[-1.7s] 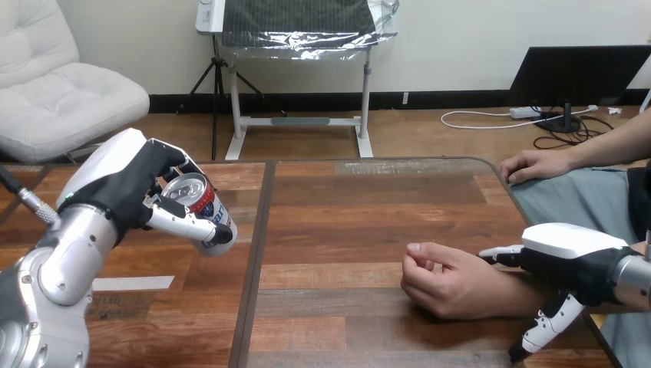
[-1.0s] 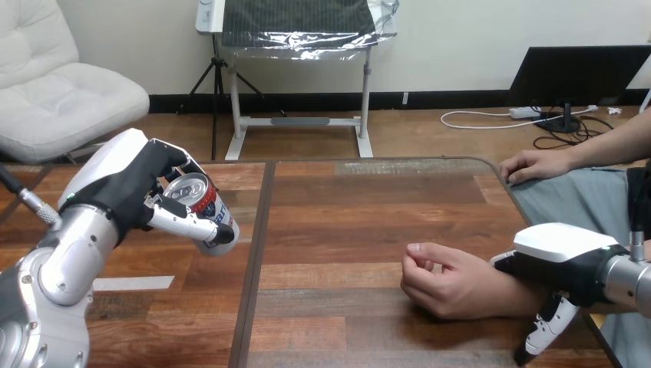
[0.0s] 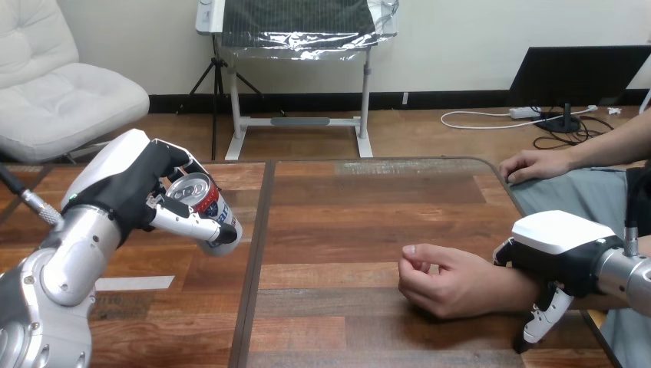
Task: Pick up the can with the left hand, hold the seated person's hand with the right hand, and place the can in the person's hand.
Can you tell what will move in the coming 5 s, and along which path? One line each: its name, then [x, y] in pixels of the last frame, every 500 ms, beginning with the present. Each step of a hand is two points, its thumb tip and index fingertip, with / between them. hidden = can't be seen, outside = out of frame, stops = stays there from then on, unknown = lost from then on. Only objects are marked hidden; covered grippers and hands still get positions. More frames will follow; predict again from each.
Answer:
red and white Bavaria can: [204, 213] [204, 212] [203, 211] [205, 211] [211, 211] [224, 211] [243, 209] [263, 207] [284, 207] [306, 208] [322, 206]
left robot hand: [234, 235]/[214, 188] [233, 233]/[213, 186] [233, 233]/[213, 186] [235, 232]/[215, 185] [240, 232]/[221, 185] [252, 231]/[234, 184] [269, 228]/[254, 184] [289, 226]/[273, 182] [308, 225]/[294, 180] [330, 229]/[315, 182] [346, 226]/[332, 179]
right robot hand: [516, 349]/[495, 263] [513, 339]/[498, 261] [509, 331]/[502, 258] [504, 324]/[503, 254] [503, 320]/[504, 251] [500, 317]/[503, 249] [493, 311]/[498, 246] [483, 304]/[488, 240] [472, 297]/[478, 231] [461, 291]/[466, 224] [450, 286]/[454, 221]
human hand (nearer, receiving the can) on the left: [403, 250]/[405, 261] [406, 251]/[406, 261] [412, 249]/[390, 267] [417, 238]/[374, 272] [421, 232]/[370, 274] [422, 228]/[368, 273] [419, 221]/[358, 276] [412, 209]/[346, 271] [400, 194]/[330, 264] [384, 179]/[313, 259] [366, 176]/[305, 255]

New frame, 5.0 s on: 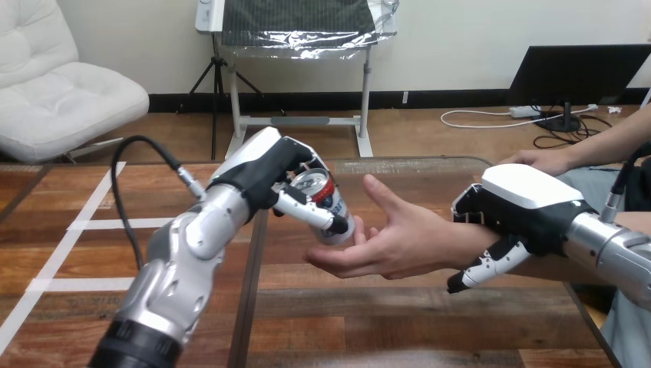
red and white Bavaria can: [322, 206] [339, 201] [346, 192] [349, 191] [353, 192] [358, 194] [363, 195] [368, 190] [370, 193] stops
left robot hand: [346, 226]/[332, 179] [364, 222]/[348, 173] [371, 213]/[355, 162] [375, 213]/[359, 160] [378, 215]/[363, 161] [384, 218]/[373, 164] [392, 218]/[385, 162] [404, 199]/[383, 154] [414, 179]/[388, 149] [401, 171]/[375, 145] [368, 172]/[343, 147]
right robot hand: [450, 286]/[454, 221] [440, 281]/[445, 216] [434, 277]/[441, 212] [434, 277]/[441, 213] [437, 280]/[442, 216] [440, 286]/[446, 220] [434, 292]/[444, 221] [427, 283]/[437, 214] [424, 274]/[430, 212] [425, 259]/[427, 207] [429, 241]/[425, 195]
human hand (nearer, receiving the can) on the left: [366, 176]/[305, 255] [358, 167]/[316, 231] [363, 157]/[323, 213] [367, 157]/[327, 210] [371, 159]/[330, 211] [377, 162]/[335, 214] [381, 166]/[339, 216] [389, 159]/[342, 211] [393, 162]/[344, 207] [395, 165]/[346, 204] [395, 167]/[347, 202]

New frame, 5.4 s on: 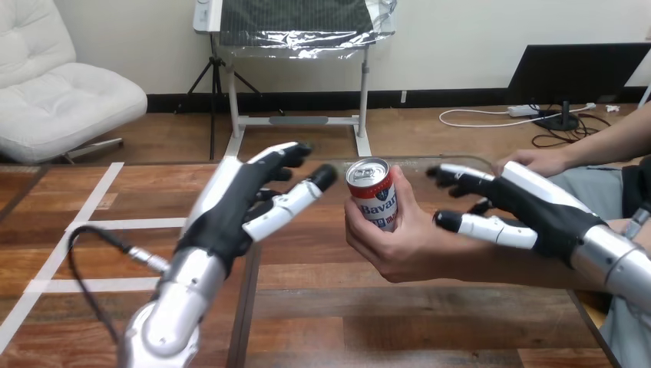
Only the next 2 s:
left robot hand: [333, 171]/[310, 148] [294, 152]/[280, 124] [239, 137]/[242, 110] [191, 126]/[209, 100] [175, 134]/[198, 105]
right robot hand: [434, 219]/[427, 172] [449, 201]/[431, 155] [464, 197]/[429, 140] [481, 195]/[428, 126] [501, 200]/[432, 118]
human hand (nearer, receiving the can) on the left: [396, 166]/[348, 200] [394, 164]/[346, 197] [395, 158]/[347, 190] stops

